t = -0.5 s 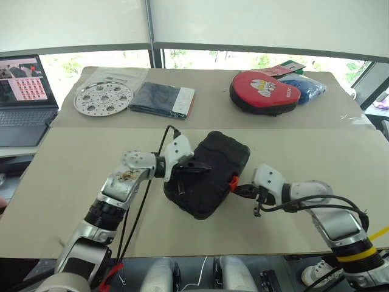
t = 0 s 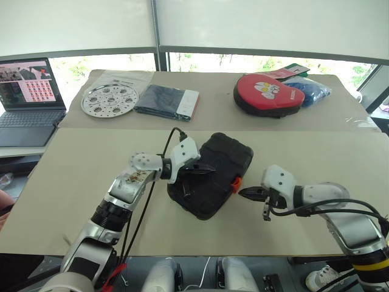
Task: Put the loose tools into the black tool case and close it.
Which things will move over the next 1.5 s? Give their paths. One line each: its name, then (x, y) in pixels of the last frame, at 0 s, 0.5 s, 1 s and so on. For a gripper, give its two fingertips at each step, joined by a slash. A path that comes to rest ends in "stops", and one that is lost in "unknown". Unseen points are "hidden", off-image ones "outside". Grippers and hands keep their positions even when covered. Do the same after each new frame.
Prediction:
red latch of the black tool case: (236, 184) (231, 182) (226, 180) (225, 180)
right gripper: (238, 193)/(239, 192) (231, 189)/(232, 187) (225, 188)/(225, 186) (222, 189)/(222, 187)

